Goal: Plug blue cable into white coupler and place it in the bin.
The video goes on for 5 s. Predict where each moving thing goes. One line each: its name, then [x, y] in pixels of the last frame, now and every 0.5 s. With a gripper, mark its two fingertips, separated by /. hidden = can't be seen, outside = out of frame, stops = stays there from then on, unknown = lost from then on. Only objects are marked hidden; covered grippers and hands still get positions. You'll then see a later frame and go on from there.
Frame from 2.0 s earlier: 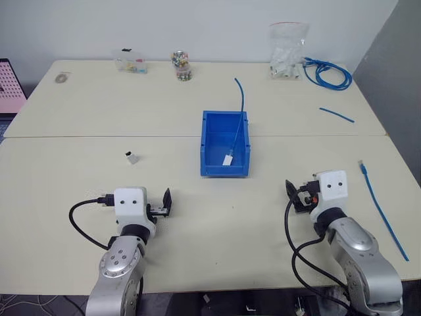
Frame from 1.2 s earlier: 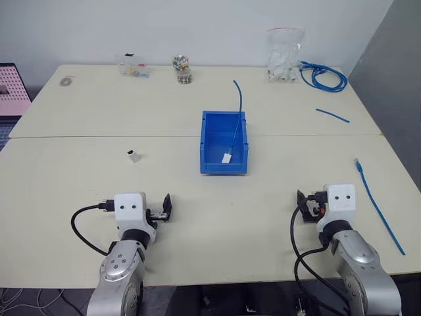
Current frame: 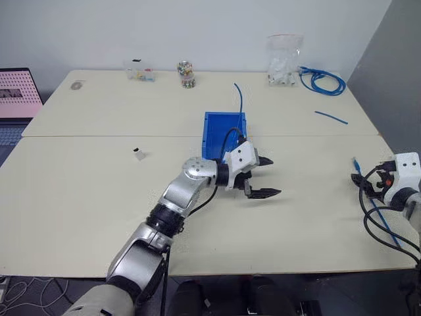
blue cable with clear plug: [376, 205] [378, 206] [378, 205] [314, 193] [253, 200] [255, 200] [250, 199] [249, 199] [260, 213] [261, 205] [275, 188]
white coupler: [139, 154] [140, 154] [139, 154] [128, 159] [131, 158] [138, 155] [132, 156] stops
left gripper: [274, 162]/[282, 191] [278, 163]/[286, 191] [278, 161]/[286, 190] [224, 181]/[236, 209] [164, 226]/[193, 237] [176, 212]/[199, 232] [199, 195]/[206, 214] [209, 213]/[210, 224] [213, 219]/[214, 224] [214, 212]/[214, 215] [225, 199]/[225, 201]
right gripper: [351, 174]/[380, 166] [353, 182]/[373, 180] [358, 183]/[362, 181] [292, 187]/[293, 184] [236, 205]/[236, 203] [254, 226]/[252, 198] [260, 213]/[268, 191] [272, 221]/[283, 204] [272, 216]/[284, 199] [266, 221]/[275, 205] [253, 207]/[256, 202]

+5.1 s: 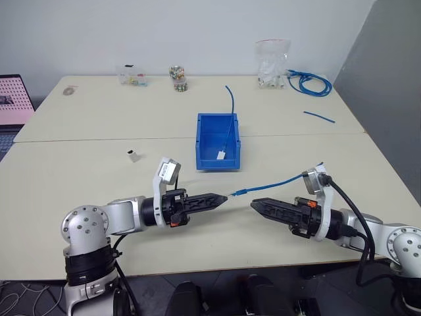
blue cable with clear plug: [278, 184] [283, 188] [282, 188] [281, 184] [280, 165] [278, 163] [285, 163] [289, 165] [289, 164] [289, 165] [271, 160]
white coupler: [133, 156] [134, 155] [133, 156] [133, 156] [135, 153] [138, 152] hidden hidden hidden [211, 207] [226, 208]
left gripper: [227, 197]/[228, 199] [231, 201]/[232, 203] [230, 205]/[232, 207] [218, 205]/[224, 209] [163, 190]/[187, 201] [129, 172]/[158, 166] [130, 159]/[150, 150] [131, 157]/[140, 153] [142, 165]/[149, 163] [212, 205]/[216, 214] [226, 205]/[229, 215]
right gripper: [251, 205]/[253, 201] [238, 198]/[240, 196] [238, 197]/[240, 195] [239, 193]/[240, 191] [238, 178]/[239, 176] [238, 176]/[239, 174] [243, 177]/[244, 176] [247, 179]/[247, 177] [245, 180]/[246, 178] [243, 197]/[243, 194] [232, 204]/[230, 199]

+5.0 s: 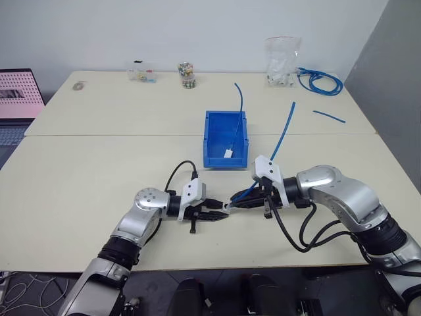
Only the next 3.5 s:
blue cable with clear plug: [271, 160] [264, 162] [270, 154] [269, 158] [266, 160] [259, 164] [257, 166] [266, 129]
white coupler: [226, 208] [234, 213] [234, 213] [234, 212] [235, 213] [236, 214] [236, 217] [223, 175]
left gripper: [226, 205]/[229, 215] [233, 210]/[236, 221] [234, 210]/[236, 221] [234, 210]/[237, 221] [235, 210]/[237, 221] [235, 211]/[238, 222] [235, 213]/[238, 225] [211, 182]/[226, 198]
right gripper: [232, 204]/[230, 199] [231, 207]/[230, 201] [236, 203]/[235, 198] [238, 207]/[237, 201] [237, 209]/[235, 204] [236, 212]/[234, 207] [237, 213]/[235, 208] [229, 168]/[229, 164]

